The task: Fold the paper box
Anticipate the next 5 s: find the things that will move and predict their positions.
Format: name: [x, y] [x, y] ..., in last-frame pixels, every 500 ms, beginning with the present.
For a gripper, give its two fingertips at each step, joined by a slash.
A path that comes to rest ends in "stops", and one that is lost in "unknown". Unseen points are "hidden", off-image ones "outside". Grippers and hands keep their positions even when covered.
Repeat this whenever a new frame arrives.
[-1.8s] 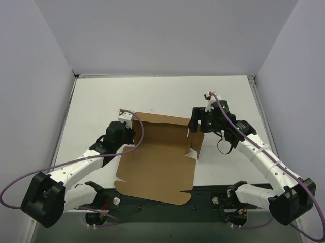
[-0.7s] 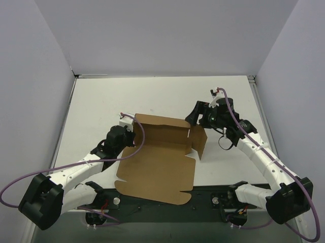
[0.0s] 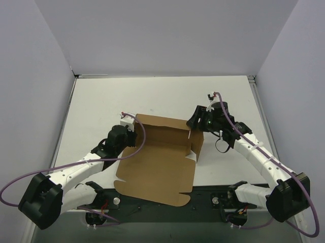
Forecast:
brown cardboard box: [159, 158] [159, 158] [158, 157] [158, 158] [156, 159] [155, 158] [158, 150] [161, 147] [161, 147] [160, 147] [162, 145]
robot's left gripper: [134, 133]/[136, 134] [132, 134]/[145, 138] [127, 114]/[139, 115] [133, 114]/[141, 112] [134, 118]/[139, 117] [134, 116]/[137, 116] [133, 110]/[136, 110] [135, 110]/[137, 110] stops
robot's right gripper: [188, 123]/[195, 124] [191, 121]/[196, 122] [191, 121]/[196, 122] [189, 122]/[195, 123] [187, 123]/[192, 123] [185, 120]/[190, 120] [183, 110]/[188, 110] [184, 107]/[196, 108] [213, 120]/[223, 123] [196, 132]/[206, 132] [187, 126]/[197, 123]

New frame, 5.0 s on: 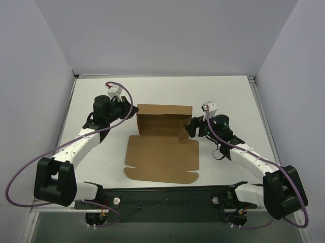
brown cardboard box: [162, 144] [166, 141] [166, 137] [166, 135] [170, 142] [175, 148] [176, 151] [176, 150] [175, 149] [173, 146] [173, 145]
robot's left gripper: [136, 109]/[138, 109] [137, 108]/[138, 108] [136, 107]/[138, 107] [135, 106]/[138, 106] [122, 110]/[137, 111] [123, 124]/[140, 126] [122, 123]/[139, 125] [130, 127]/[146, 131] [139, 132]/[149, 135] [143, 127]/[144, 127] [143, 126]/[143, 126]
robot's right gripper: [186, 126]/[196, 122] [180, 124]/[189, 118] [182, 115]/[187, 112] [184, 110]/[185, 109] [181, 112]/[182, 111] [181, 115]/[182, 115] [188, 118]/[189, 117] [192, 120]/[193, 120] [194, 121]/[194, 120] [195, 121]/[195, 120] [196, 119]/[197, 119]

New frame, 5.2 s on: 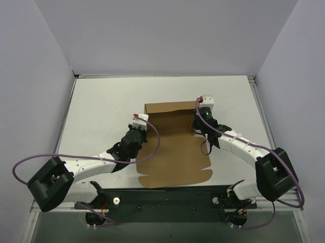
brown cardboard box: [173, 145] [175, 145] [176, 145] [175, 145] [172, 145] [172, 145] [172, 146] [172, 145] [168, 144] [162, 145] [156, 154]
robot's left gripper: [143, 125]/[143, 125] [144, 124]/[144, 124] [145, 123]/[145, 123] [144, 123]/[144, 123] [142, 124]/[142, 124] [142, 124]/[142, 124] [142, 124]/[143, 124] [142, 120]/[142, 120] [144, 118]/[144, 118] [143, 118]/[143, 118] [148, 125]/[148, 125]
robot's right gripper: [197, 119]/[198, 119] [199, 119]/[200, 119] [201, 119]/[202, 119] [198, 119]/[205, 120] [195, 118]/[203, 119] [195, 118]/[200, 119] [197, 119]/[197, 119] [198, 118]/[199, 118] [200, 118]/[205, 119] [195, 132]/[210, 131] [188, 128]/[201, 124]

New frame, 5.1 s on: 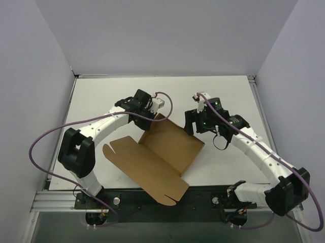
brown cardboard box: [155, 156] [156, 157] [164, 143] [170, 128] [170, 127] [167, 125] [162, 121] [161, 118] stops
robot's left gripper: [148, 129]/[148, 129] [150, 132]/[150, 132] [150, 103]/[162, 110] [136, 63]/[153, 70] [119, 110]/[134, 109] [145, 107]/[158, 108] [158, 87]/[169, 91] [106, 79]/[122, 82] [118, 117]/[130, 120] [118, 118]/[129, 120] [123, 115]/[128, 116]
robot's right gripper: [185, 129]/[198, 125] [183, 136]/[191, 132] [191, 138]/[191, 138] [195, 137]/[198, 138] [194, 127]/[204, 131] [203, 139]/[212, 144] [175, 150]/[187, 152] [201, 101]/[210, 106] [197, 86]/[203, 87] [183, 91]/[189, 88] [182, 95]/[185, 94]

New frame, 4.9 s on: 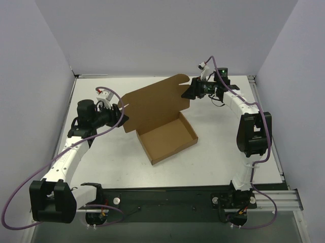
brown cardboard box: [159, 118] [162, 118] [166, 116] [168, 114] [170, 114] [171, 119] [171, 125] [170, 130] stops
robot's left gripper: [122, 116]/[128, 117] [129, 116]/[130, 116] [133, 108]/[133, 108] [141, 99]/[141, 99] [145, 99]/[145, 99] [145, 106]/[145, 106] [145, 111]/[145, 111] [143, 121]/[144, 121] stops
robot's right gripper: [182, 95]/[185, 93] [186, 98]/[187, 97] [189, 104]/[189, 103] [193, 102]/[193, 102] [194, 106]/[194, 106] [194, 115]/[195, 115] [194, 119]/[195, 119] [185, 134]/[196, 133] [189, 145]/[204, 143] [197, 148]/[210, 145] [188, 126]/[204, 123]

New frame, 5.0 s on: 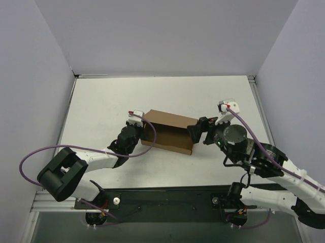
robot's left gripper: [143, 123]/[143, 123] [140, 127]/[146, 129] [133, 140]/[146, 143] [140, 133]/[150, 137] [145, 124]/[152, 124] [144, 129]/[151, 130] [139, 126]/[150, 127] [142, 128]/[152, 128] [133, 126]/[144, 123] [140, 132]/[148, 130] [135, 131]/[144, 129]
robot's right gripper: [188, 126]/[204, 123] [171, 128]/[184, 126] [170, 128]/[183, 128] [174, 130]/[187, 130] [175, 134]/[187, 134] [175, 135]/[188, 135] [188, 130]/[202, 133] [192, 142]/[203, 149] [186, 135]/[193, 142] [182, 132]/[190, 139] [184, 132]/[187, 135]

